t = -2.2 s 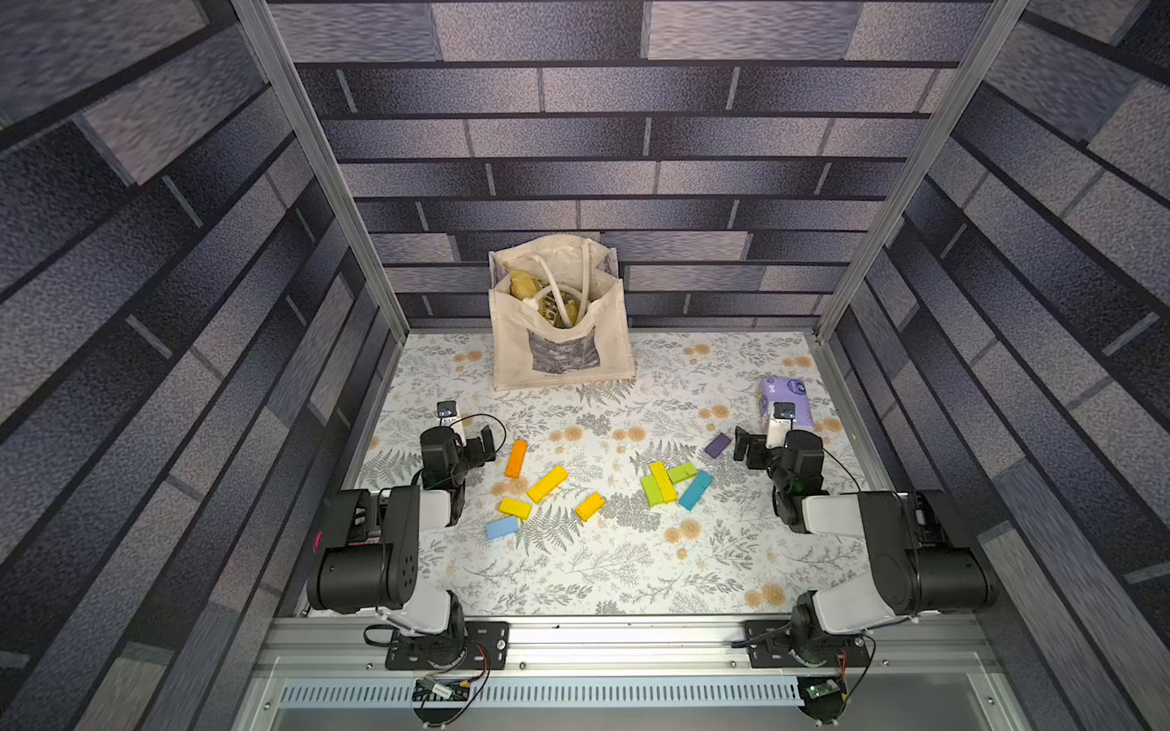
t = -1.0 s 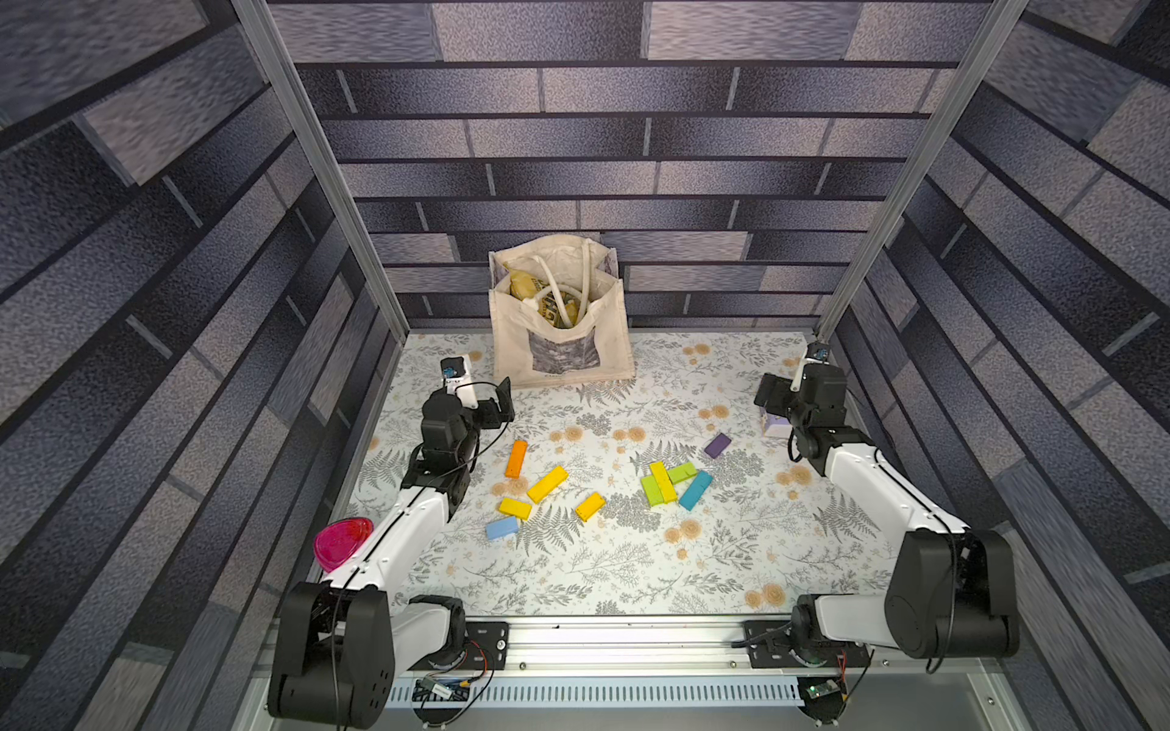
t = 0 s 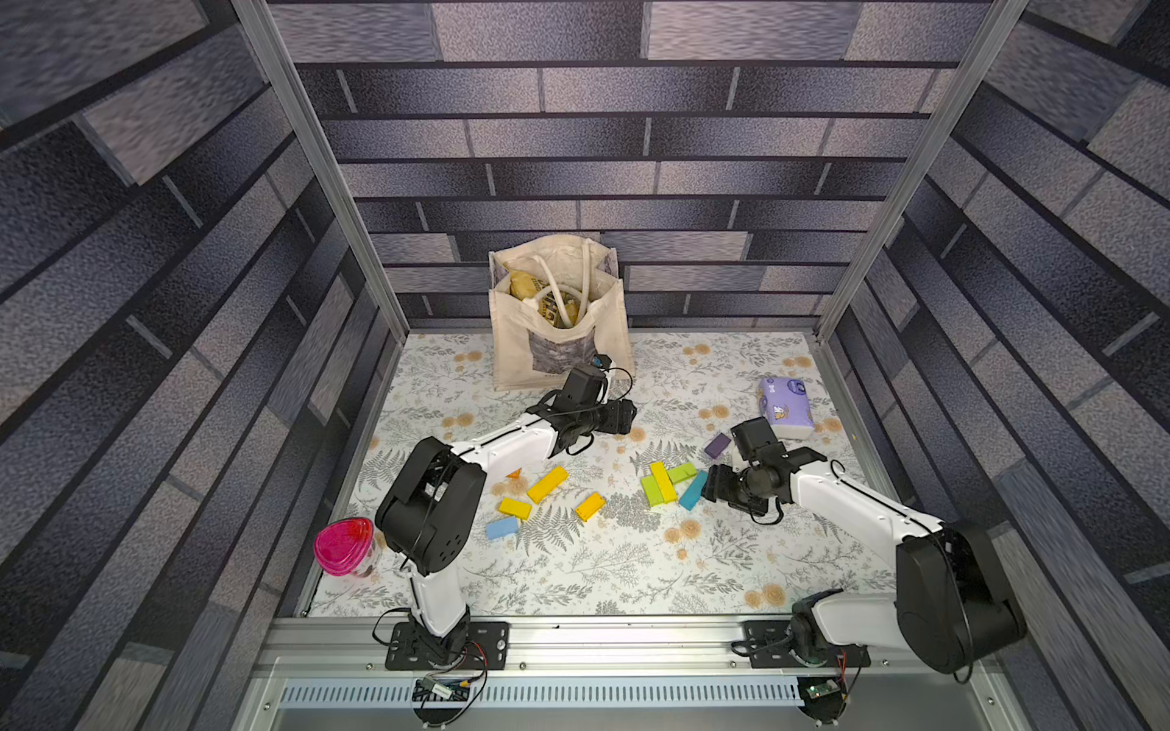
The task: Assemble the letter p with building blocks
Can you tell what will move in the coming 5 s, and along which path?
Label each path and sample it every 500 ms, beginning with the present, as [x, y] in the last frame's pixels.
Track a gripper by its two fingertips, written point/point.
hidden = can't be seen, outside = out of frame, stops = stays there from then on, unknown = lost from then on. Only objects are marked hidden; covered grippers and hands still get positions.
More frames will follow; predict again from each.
teal long block: [695, 488] [695, 488] [695, 489] [699, 492] [696, 469] [668, 406] [651, 425] [652, 435] [651, 438] stops
robot's left gripper: [604, 407]/[635, 412] [595, 411]/[627, 415] [591, 414]/[623, 418] [591, 415]/[622, 420] [588, 419]/[620, 424] [579, 418]/[613, 423] [568, 422]/[603, 425] [563, 419]/[599, 419] [561, 420]/[596, 418] [568, 415]/[604, 411] [587, 410]/[614, 406]
robot's right gripper: [702, 493]/[731, 503] [686, 493]/[717, 502] [682, 485]/[713, 492] [693, 493]/[706, 495] [694, 471]/[707, 471] [659, 404]/[669, 398] [650, 433]/[658, 425] [651, 442]/[658, 433] [651, 445]/[658, 437] [644, 453]/[658, 440] [654, 452]/[669, 447]

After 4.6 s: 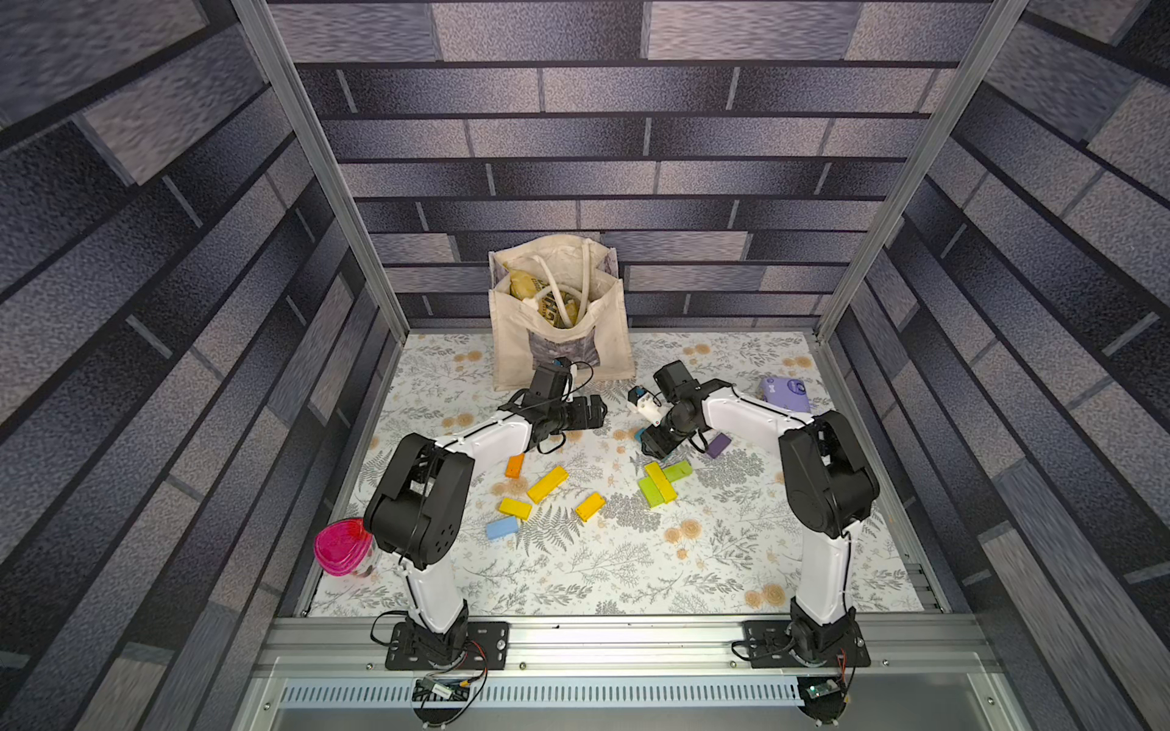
robot's left gripper: [569, 413]/[605, 409] [592, 409]/[618, 405] [615, 416]/[622, 415] [624, 417]/[624, 417] [633, 428]/[633, 428] [630, 428]/[631, 428] [630, 430]/[630, 430] [632, 435]/[632, 435] [628, 438]/[629, 438] [618, 417]/[637, 418] [619, 418]/[633, 420]
robot's right gripper: [644, 451]/[659, 438] [655, 456]/[671, 453] [669, 444]/[670, 444] [671, 462]/[671, 462] [667, 459]/[667, 459] [668, 443]/[669, 443] [670, 437]/[670, 438] [672, 435]/[672, 435] [682, 434]/[689, 435] [698, 432]/[723, 436] [705, 439]/[734, 446]

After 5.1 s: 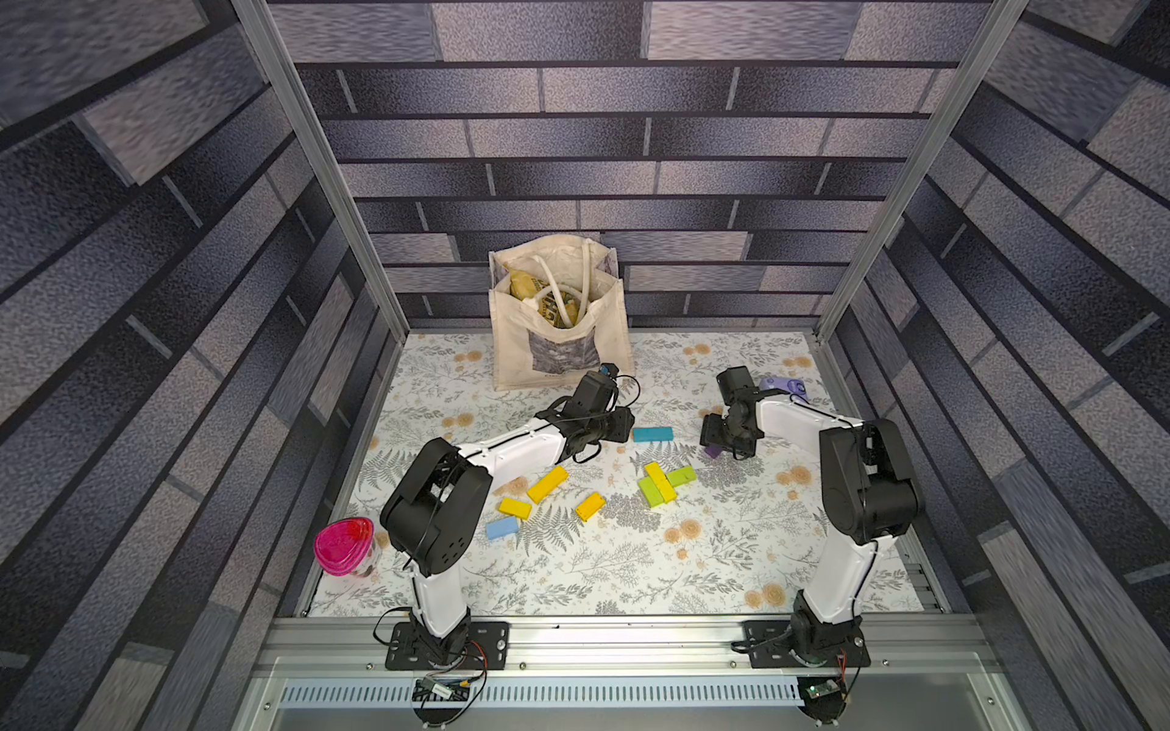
purple block: [717, 444] [714, 447] [710, 451] [698, 455] [689, 458] [682, 457] [678, 455] [674, 453] stops
robot's right gripper: [704, 441]/[732, 449] [710, 443]/[722, 446] [702, 450]/[714, 453] [688, 454]/[700, 456] [679, 459]/[691, 460] [673, 456]/[684, 456] [671, 456]/[683, 456] [667, 454]/[679, 454] stops

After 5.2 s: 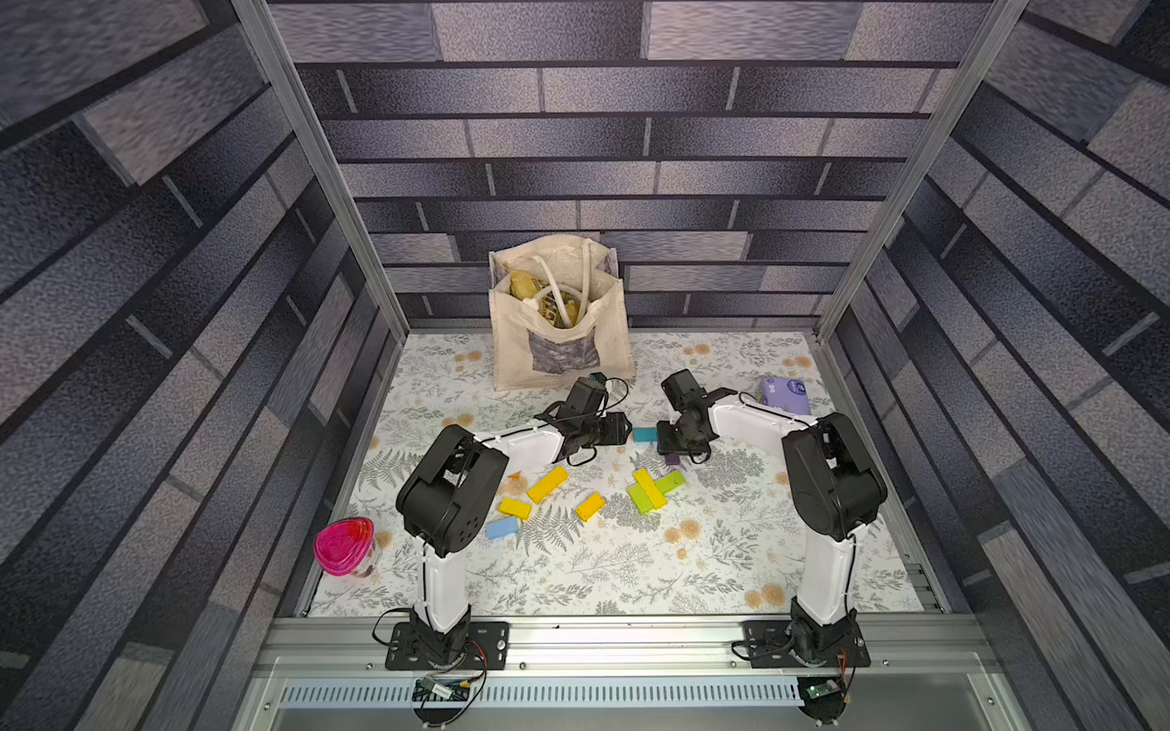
yellow long block: [651, 488] [651, 488] [651, 488] [651, 488] [651, 488] [651, 488] [651, 488] [653, 501] [650, 526] [647, 535] [647, 535]
lime green block: [640, 497] [640, 497] [640, 497] [640, 497] [640, 497] [640, 497] [640, 497] [641, 509] [637, 535] [634, 546] [634, 546]
robot's left gripper: [610, 428]/[630, 427] [608, 430]/[629, 430] [604, 432]/[627, 431] [595, 434]/[619, 432] [586, 427]/[610, 425] [586, 430]/[609, 428] [584, 433]/[608, 431] [583, 433]/[608, 432] [583, 433]/[608, 432] [596, 429]/[620, 429] [589, 422]/[614, 421]
robot's right gripper: [658, 450]/[676, 451] [667, 443]/[687, 442] [658, 467]/[678, 460] [633, 480]/[652, 471] [625, 491]/[641, 481] [626, 487]/[643, 476] [625, 484]/[642, 472] [629, 494]/[645, 483] [637, 537]/[652, 527] [639, 459]/[665, 456] [659, 471]/[677, 482]

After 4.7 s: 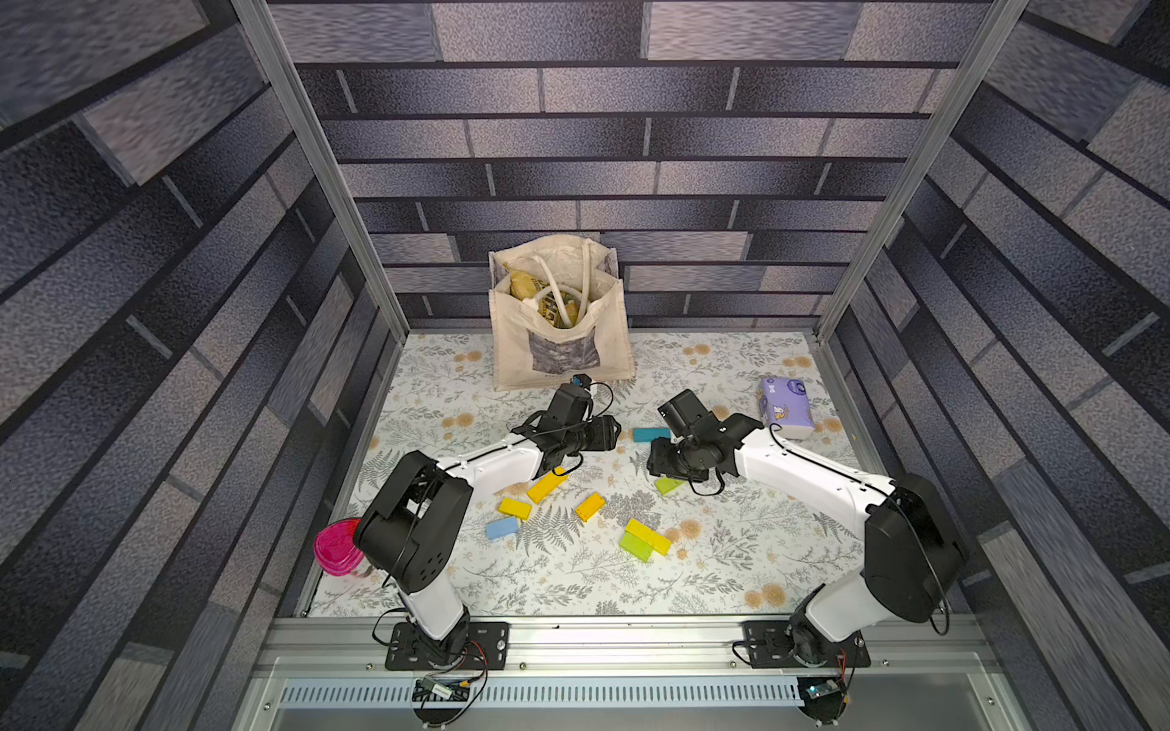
lime green block: [669, 482] [669, 482] [669, 482] [669, 482] [669, 482] [669, 482] [670, 484] [674, 486] hidden hidden [642, 464]
robot's left gripper: [594, 428]/[619, 428] [586, 425]/[611, 424] [581, 424]/[606, 423] stops
robot's right gripper: [648, 465]/[672, 469] [663, 472]/[681, 486] [659, 469]/[677, 486] [657, 466]/[673, 484] [662, 472]/[679, 491] [661, 474]/[680, 493] [662, 472]/[682, 493] [668, 480]/[677, 490] [690, 447]/[702, 455] [640, 431]/[653, 431] [636, 457]/[649, 456]

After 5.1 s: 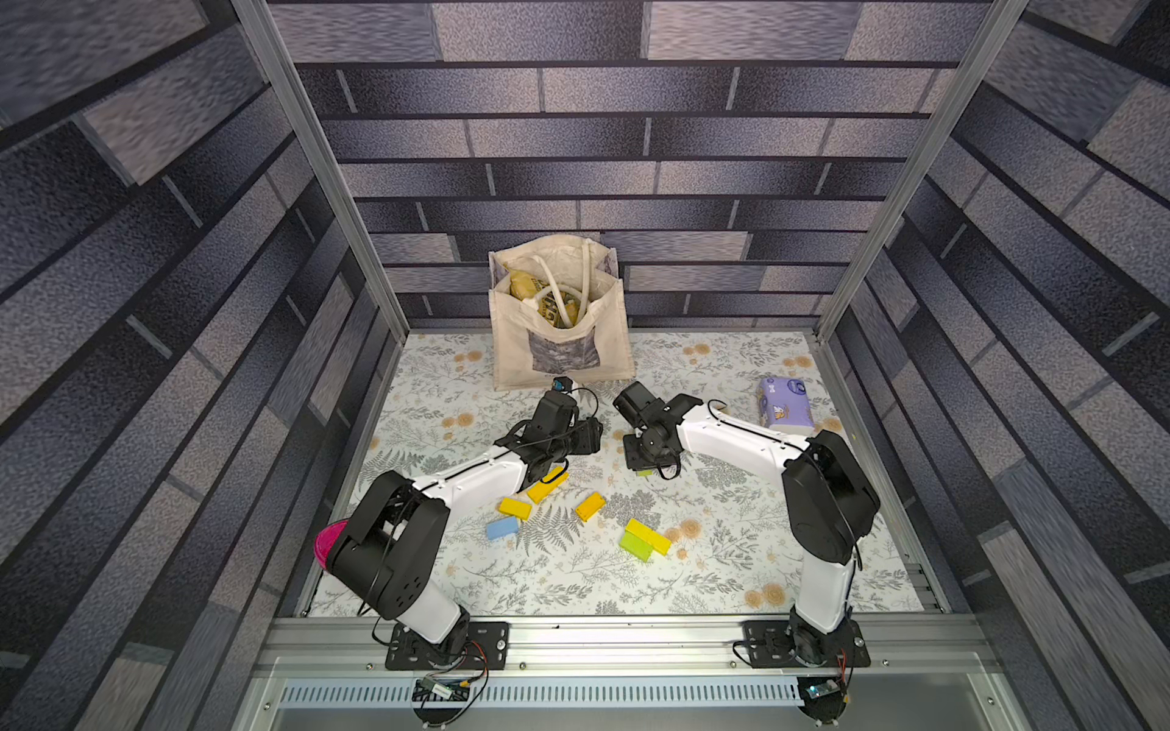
robot's left gripper: [574, 428]/[600, 427] [573, 429]/[599, 428] [575, 432]/[601, 431] [615, 449]/[618, 449] [624, 461]/[624, 461] [628, 463]/[628, 463] [625, 459]/[626, 459] [629, 456]/[630, 456] stops
robot's right gripper: [636, 462]/[649, 460] [638, 469]/[651, 467] [636, 458]/[659, 456] [664, 498]/[664, 498] [652, 493]/[653, 493] [646, 482]/[647, 482] [645, 477]/[645, 477] stops

